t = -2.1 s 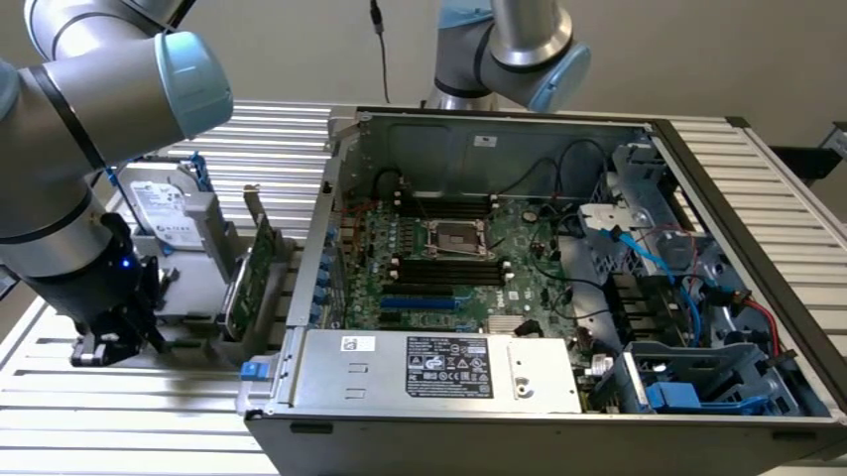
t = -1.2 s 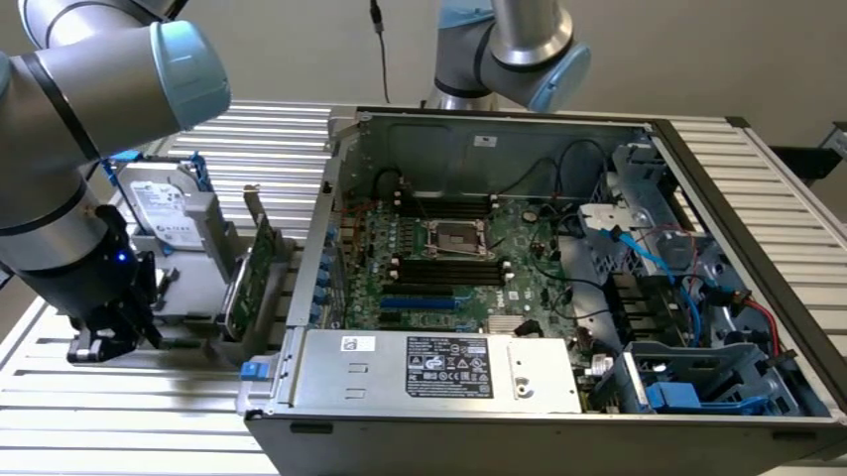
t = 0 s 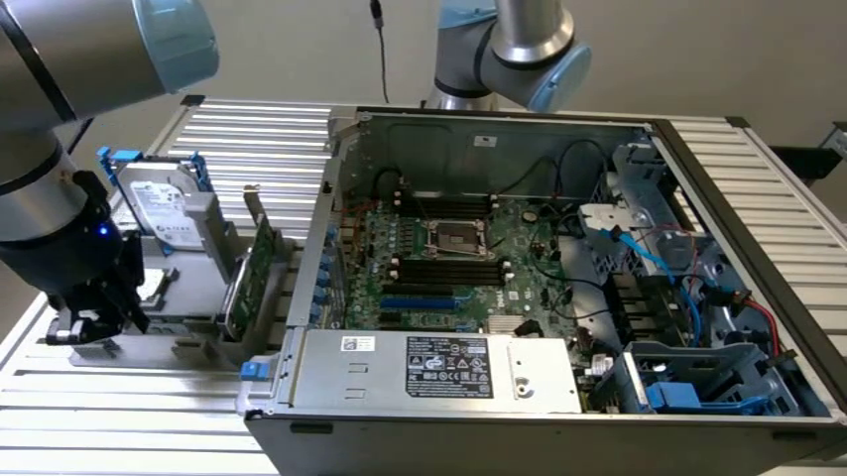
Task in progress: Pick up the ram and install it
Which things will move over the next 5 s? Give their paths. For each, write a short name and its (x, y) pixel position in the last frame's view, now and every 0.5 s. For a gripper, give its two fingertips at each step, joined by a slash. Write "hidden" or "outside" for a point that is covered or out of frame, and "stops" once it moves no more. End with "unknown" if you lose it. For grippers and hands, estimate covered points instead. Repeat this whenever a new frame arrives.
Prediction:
green RAM stick: (123, 327) (120, 319) (117, 311) (116, 302) (115, 292) (118, 282) (123, 272) (131, 266) (138, 260) (146, 254) (153, 247)
gripper: (137, 330)/(136, 333) (130, 320)/(129, 323) (129, 312)/(127, 315) (128, 303)/(126, 306) (128, 293)/(127, 296) (128, 282)/(127, 286) (134, 271)/(132, 275) (140, 262)/(139, 265) (144, 253)/(143, 256) (154, 248)/(152, 251) (168, 245)/(167, 249)

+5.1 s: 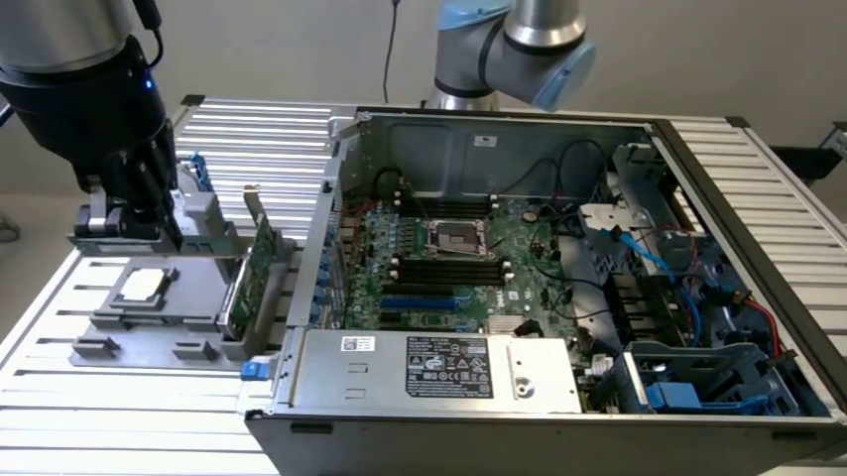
green RAM stick: (155, 246) (167, 242) (180, 239) (195, 236) (210, 233) (225, 230) (240, 228) (255, 225) (268, 223) (282, 218) (298, 212)
gripper: (171, 244)/(170, 248) (185, 241)/(184, 244) (198, 236)/(197, 240) (211, 232)/(211, 236) (227, 229)/(227, 232) (247, 227)/(246, 230) (263, 225)/(262, 228) (276, 223)/(276, 226) (288, 220)/(288, 223) (301, 212)/(301, 215) (318, 209)/(318, 213)

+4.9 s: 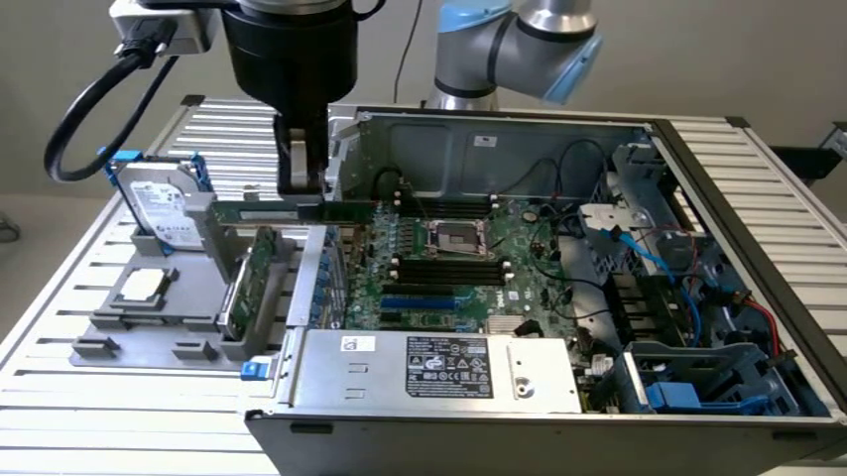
green RAM stick: (294, 213) (316, 211) (341, 209) (363, 204) (381, 196) (396, 189) (412, 183) (434, 181) (456, 181) (470, 181) (473, 180)
gripper: (314, 210)/(314, 213) (335, 208)/(336, 211) (360, 206)/(361, 209) (386, 204)/(386, 207) (399, 196)/(400, 199) (410, 186)/(411, 189) (426, 181)/(427, 183) (448, 178)/(448, 181) (470, 178)/(471, 180) (485, 178)/(486, 181) (486, 177)/(487, 179)

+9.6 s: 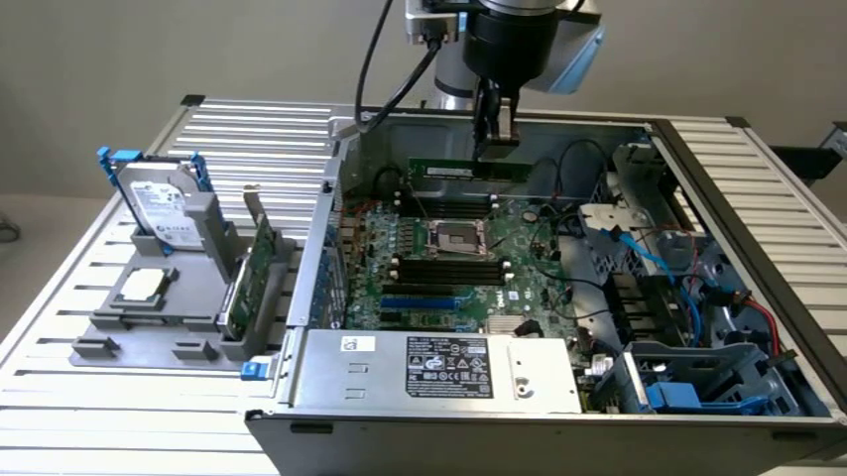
green RAM stick: (470, 171) (468, 173) (467, 176) (466, 179) (464, 181) (463, 187) (462, 193) (461, 198) (461, 205) (461, 211) (460, 217)
gripper: (480, 168)/(480, 171) (480, 168)/(480, 171) (480, 168)/(480, 171) (479, 170)/(479, 172) (476, 178)/(476, 181) (475, 187)/(475, 189) (474, 190)/(474, 192) (473, 196)/(473, 199) (472, 202)/(473, 205) (472, 208)/(472, 210) (472, 214)/(472, 216)

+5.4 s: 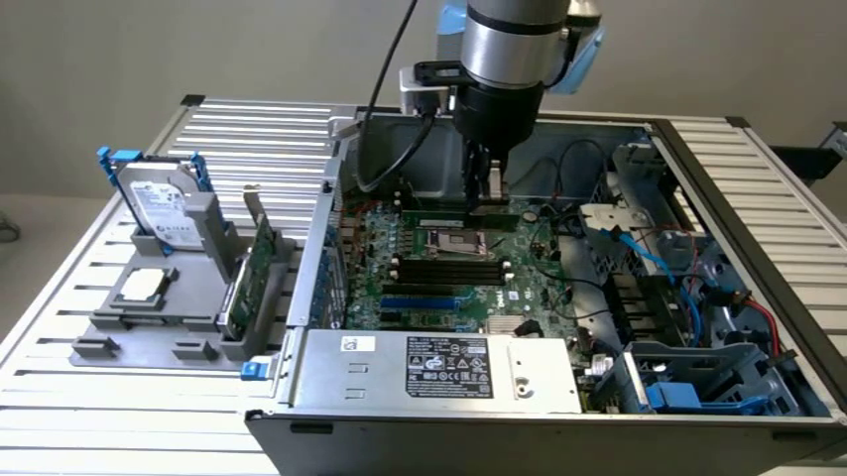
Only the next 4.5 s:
green RAM stick: (459, 221) (459, 226) (459, 232) (458, 238) (457, 243) (456, 249) (455, 256) (454, 260) stops
gripper: (471, 219)/(471, 221) (470, 224)/(471, 227) (469, 230)/(470, 232) (469, 236)/(469, 238) (468, 241)/(468, 244) (467, 247)/(467, 250) (465, 253)/(466, 255) (464, 258)/(465, 261) stops

